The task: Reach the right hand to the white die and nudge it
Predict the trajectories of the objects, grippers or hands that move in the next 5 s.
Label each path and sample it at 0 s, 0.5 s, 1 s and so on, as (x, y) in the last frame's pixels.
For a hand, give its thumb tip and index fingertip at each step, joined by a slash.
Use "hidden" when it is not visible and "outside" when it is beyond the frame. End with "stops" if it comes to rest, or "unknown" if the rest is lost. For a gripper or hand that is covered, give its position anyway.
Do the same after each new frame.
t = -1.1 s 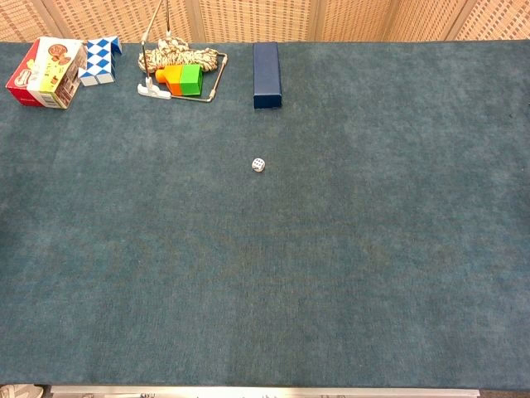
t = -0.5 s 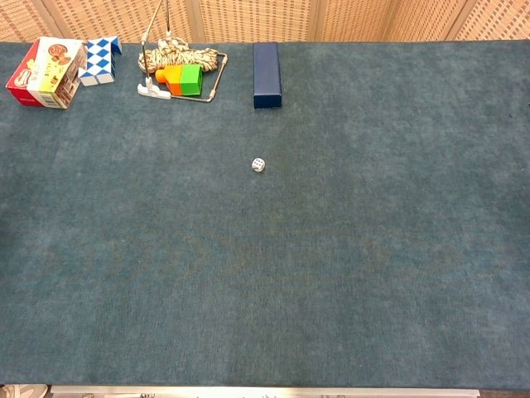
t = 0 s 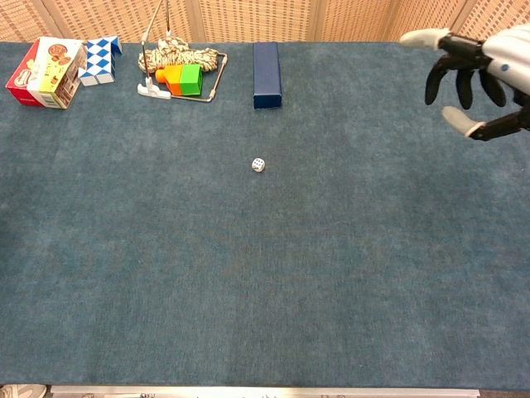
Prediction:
white die: (258, 165) (258, 165) (258, 165) (258, 165) (258, 165) (258, 165) (265, 166) (270, 169) (271, 171) (268, 177) (264, 187)
white and black robot hand: (445, 111)/(402, 40) (352, 109)/(301, 88) (310, 126)/(270, 116) (287, 141)/(260, 144) (274, 144)/(252, 149) (269, 152)/(248, 157) (277, 157)/(257, 163) (287, 158)/(267, 164) (293, 158)/(272, 164) (291, 167)/(270, 171) (289, 168)/(265, 173)

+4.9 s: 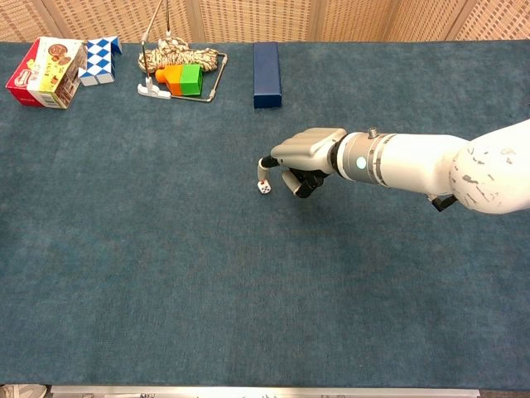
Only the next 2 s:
white and black robot hand: (285, 174)/(263, 180) (304, 146)/(277, 148) (450, 99)/(418, 62) outside outside

